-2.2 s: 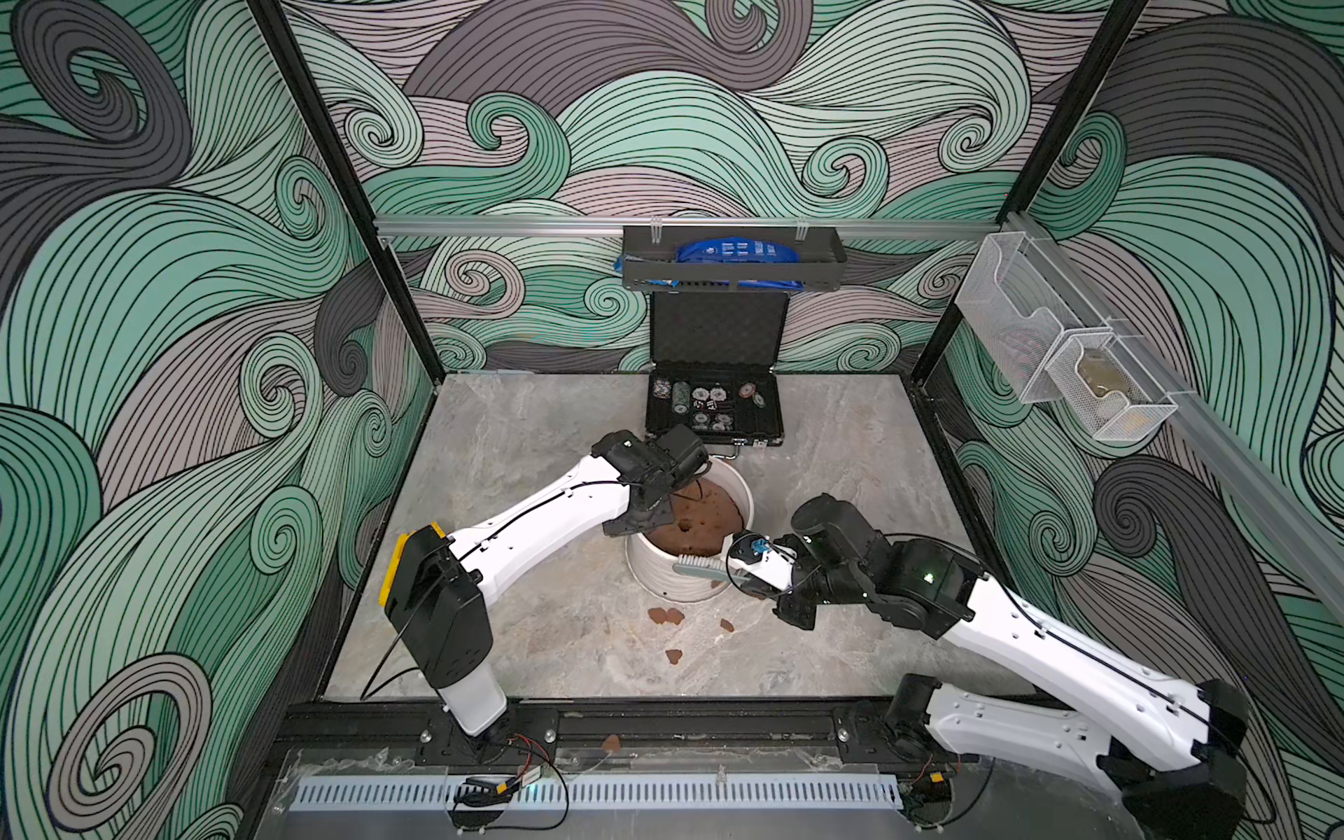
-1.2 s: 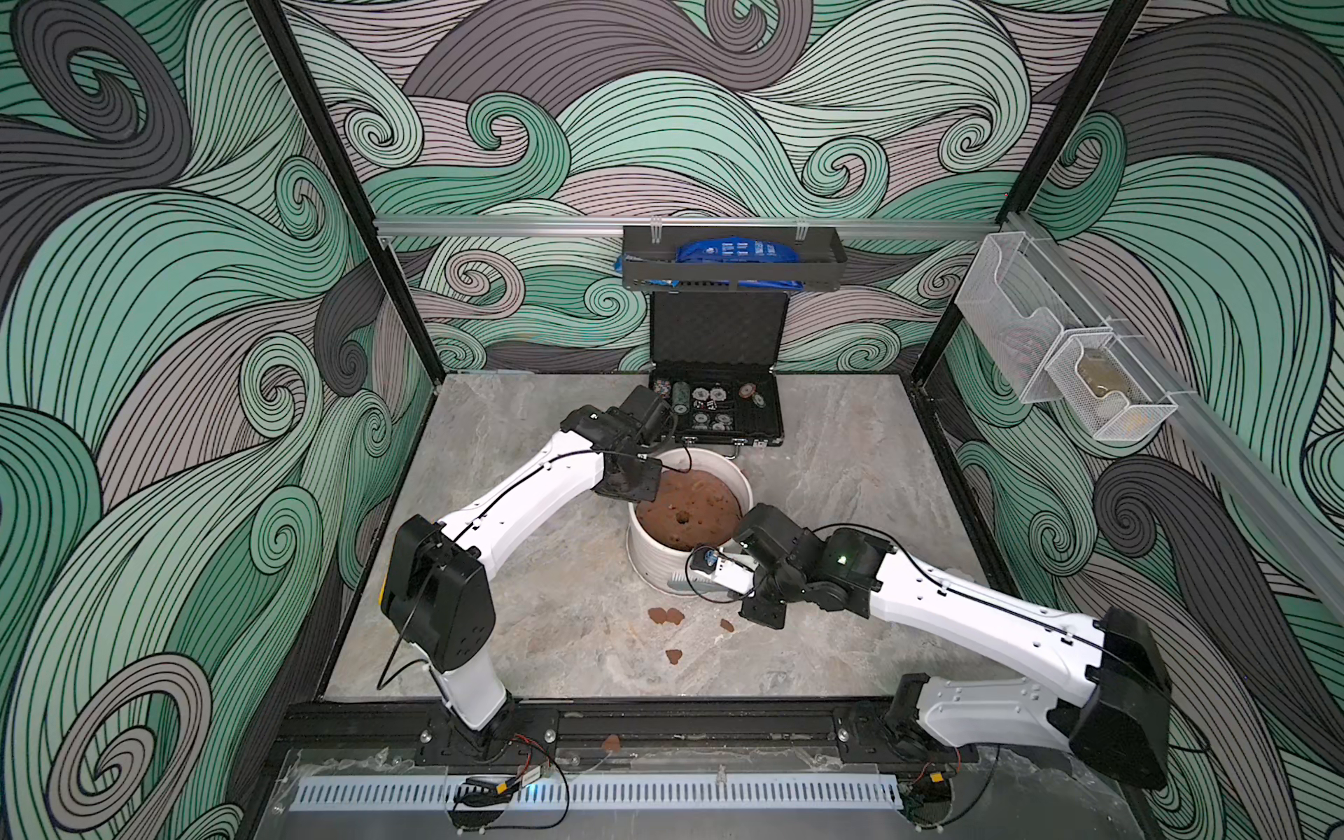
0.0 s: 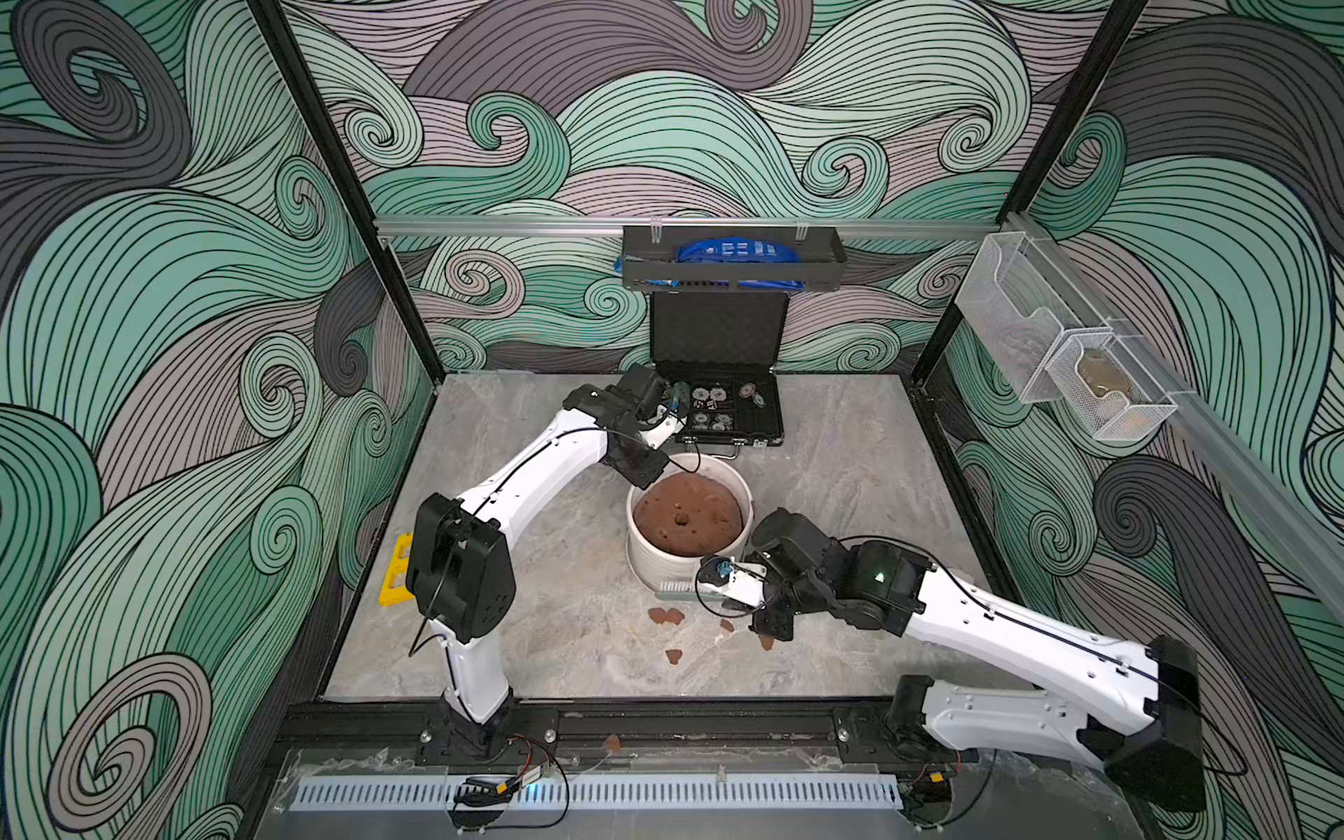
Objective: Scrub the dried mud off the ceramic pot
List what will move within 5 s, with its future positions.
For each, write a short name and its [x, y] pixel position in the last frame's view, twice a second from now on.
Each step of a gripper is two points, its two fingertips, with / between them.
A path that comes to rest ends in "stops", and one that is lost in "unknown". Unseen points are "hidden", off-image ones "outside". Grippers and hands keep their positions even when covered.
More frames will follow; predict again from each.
robot's left gripper: [647, 472]/[653, 477] [624, 457]/[661, 473] [604, 509]/[639, 506] [621, 526]/[637, 522] [626, 526]/[634, 524] [625, 519]/[633, 518] [627, 502]/[635, 502] [629, 496]/[636, 497] [630, 493]/[637, 494] stops

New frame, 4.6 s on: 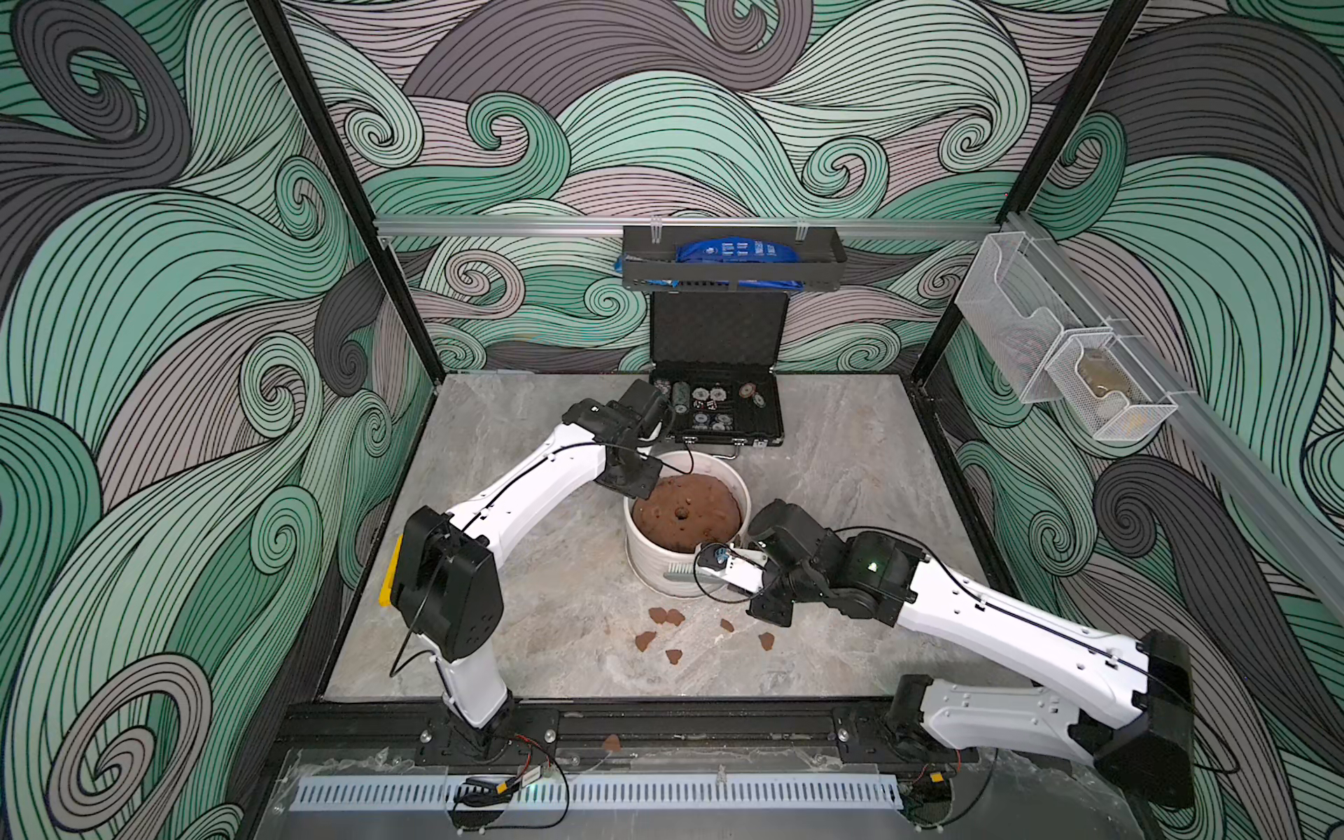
robot's left gripper: [630, 484]/[637, 487] [633, 483]/[640, 486] [636, 479]/[641, 482] [637, 475]/[642, 479] [632, 465]/[655, 481] [604, 497]/[640, 497] [615, 522]/[633, 519] [615, 517]/[621, 516] [623, 501]/[629, 502] stops

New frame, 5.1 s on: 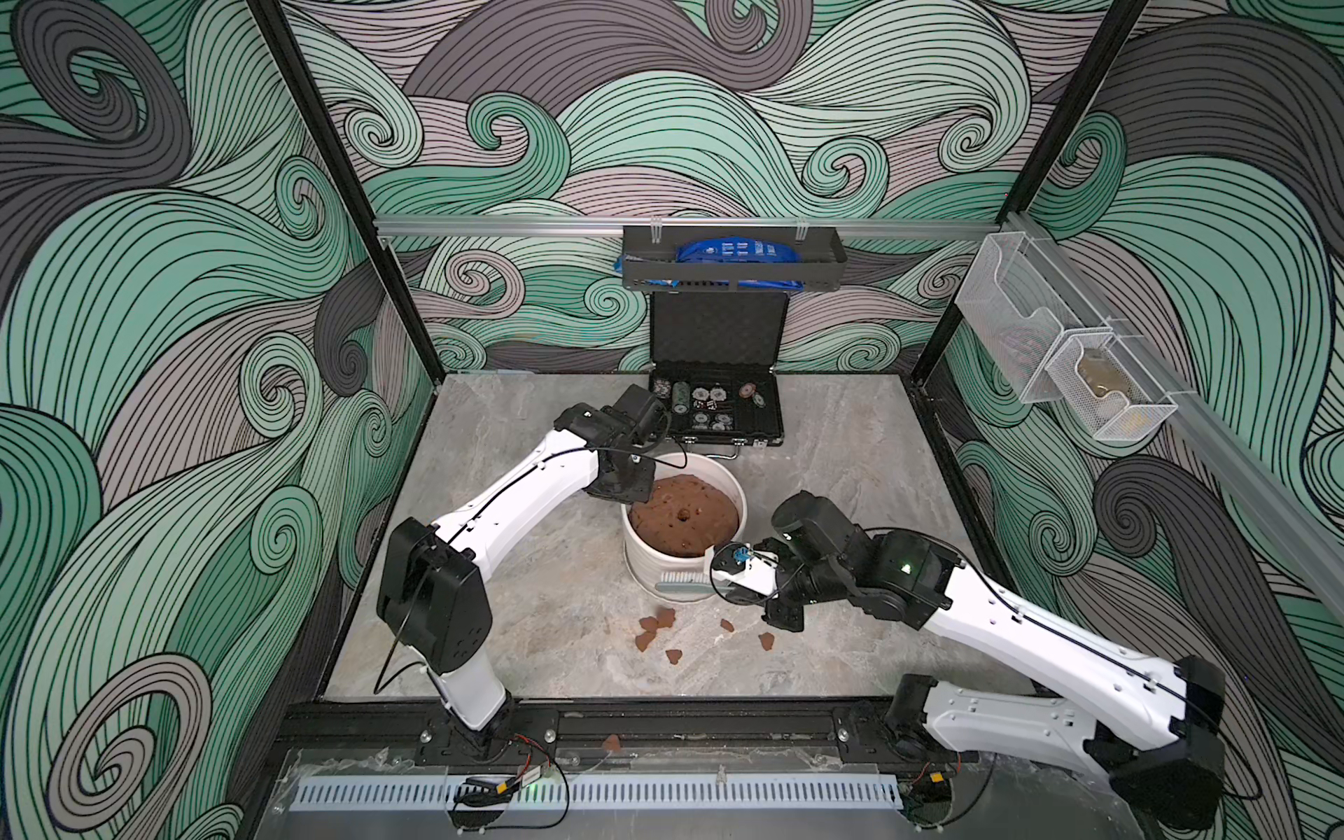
pale green scrub brush: [710, 584] [701, 582] [703, 597] [698, 614] [722, 613] [731, 634] [740, 645] stops
robot's left gripper: [625, 493]/[631, 494] [627, 492]/[633, 493] [626, 492]/[632, 493] [622, 485]/[637, 488] [602, 464]/[636, 469] [567, 486]/[616, 493] [559, 488]/[608, 493] [544, 498]/[598, 500] [483, 475]/[538, 468] [496, 468]/[549, 464] [497, 464]/[549, 461]
robot's right gripper: [729, 596]/[729, 592] [718, 593]/[719, 590] [725, 616]/[726, 612] [714, 628]/[714, 625] [747, 618]/[747, 615] [748, 641]/[748, 638] [748, 655]/[746, 642] [743, 647]/[742, 620] [778, 513]/[819, 478] [838, 475]/[889, 477] [840, 469]/[889, 471]

